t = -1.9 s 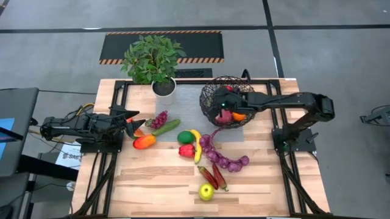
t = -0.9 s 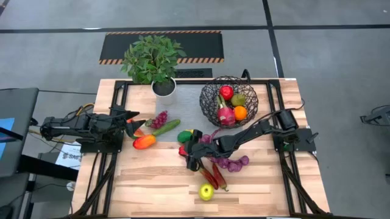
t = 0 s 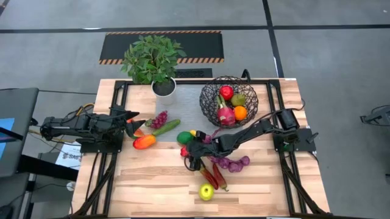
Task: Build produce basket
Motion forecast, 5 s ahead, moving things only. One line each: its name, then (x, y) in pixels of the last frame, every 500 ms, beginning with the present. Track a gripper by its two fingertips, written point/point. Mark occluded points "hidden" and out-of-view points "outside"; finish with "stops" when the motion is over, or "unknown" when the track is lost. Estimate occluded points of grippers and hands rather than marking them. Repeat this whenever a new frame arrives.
red bell pepper: (188, 151) (190, 153) (190, 154) (194, 136) (199, 115) hidden hidden hidden hidden (213, 106) (213, 106)
robot's right gripper: (188, 159)/(190, 147) (191, 160)/(193, 150) (189, 159)/(191, 151) (184, 151)/(186, 142) (203, 106)/(210, 99) (208, 100)/(216, 96) (207, 103)/(217, 99) (202, 104)/(212, 96) (178, 139)/(184, 126) (181, 145)/(185, 134) (180, 142)/(184, 133)

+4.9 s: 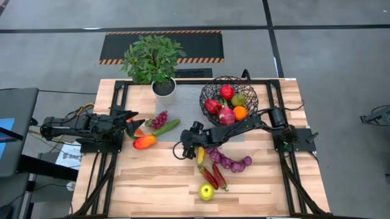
green avocado: hidden (192, 111) hidden (214, 94) stops
red-orange mango: (144, 142) (144, 142) (144, 142) (144, 142) (144, 142) (144, 142) (144, 142) (144, 142) (146, 142) (152, 141) (160, 129)
robot's right gripper: (182, 143)/(186, 134) (185, 109)/(192, 100) (206, 91)/(213, 84) (210, 94)/(217, 87) (205, 94)/(215, 84) (177, 114)/(183, 100) (152, 132)/(155, 117) (139, 144)/(139, 129) (141, 150)/(142, 136) (146, 150)/(147, 137) (148, 142)/(149, 132)

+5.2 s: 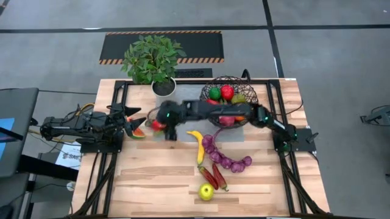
red-orange mango: (163, 123) (207, 105) (228, 101) (233, 101) stops
robot's right gripper: (160, 131)/(161, 120) (205, 110)/(208, 99) (224, 103)/(231, 95) (233, 105)/(240, 98) (231, 103)/(241, 93) (204, 109)/(211, 96) (173, 125)/(176, 110) (167, 124)/(168, 109) (171, 133)/(172, 119) (169, 136)/(170, 128) (170, 135)/(171, 128)

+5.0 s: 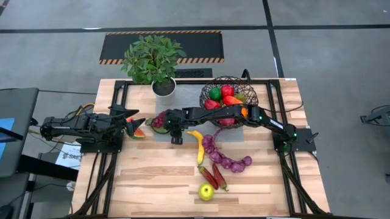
green cucumber: (168, 128) (168, 129) (170, 126) (188, 109) (220, 94) (232, 99) (243, 102) (243, 100) stops
robot's left gripper: (139, 111)/(145, 119) (139, 111)/(145, 119) (139, 111)/(145, 119) (139, 112)/(145, 119) (139, 112)/(145, 120) (139, 112)/(145, 120) (139, 113)/(145, 121) (140, 114)/(146, 121) (141, 119)/(150, 125) stops
robot's right gripper: (170, 135)/(171, 128) (170, 135)/(172, 127) (173, 131)/(174, 127) (192, 117)/(194, 112) (229, 98)/(233, 93) (247, 104)/(253, 101) (245, 108)/(254, 102) (224, 106)/(233, 100) (180, 124)/(185, 114) (193, 136)/(199, 127) (196, 143)/(201, 134)

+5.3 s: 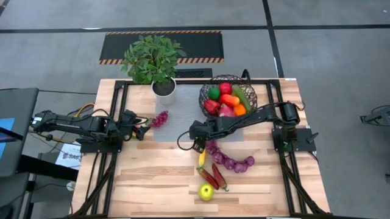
yellow banana: (200, 148) (200, 148) (202, 148) (203, 148) (204, 148) (205, 144) (207, 131) (221, 114) (235, 97) hidden hidden
purple garlic string: (225, 155) (225, 155) (228, 156) (232, 158) (236, 160) stops
robot's right gripper: (196, 140)/(201, 132) (194, 143)/(199, 134) (200, 147)/(206, 139) (202, 148)/(208, 140) (202, 150)/(208, 142) (203, 146)/(205, 143) (204, 130)/(208, 124) (229, 94)/(234, 90) (238, 85)/(244, 82) (236, 87)/(245, 82) (222, 111)/(229, 104)

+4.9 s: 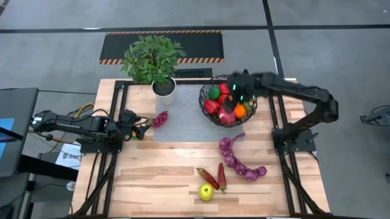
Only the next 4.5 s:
robot's right gripper: (224, 104)/(231, 97) (218, 152)/(225, 143) (205, 196)/(207, 184) (203, 195)/(205, 183) (202, 192)/(204, 181) (199, 192)/(201, 181) (201, 199)/(203, 187) (209, 206)/(211, 195) (207, 198)/(209, 186) (213, 200)/(214, 183)

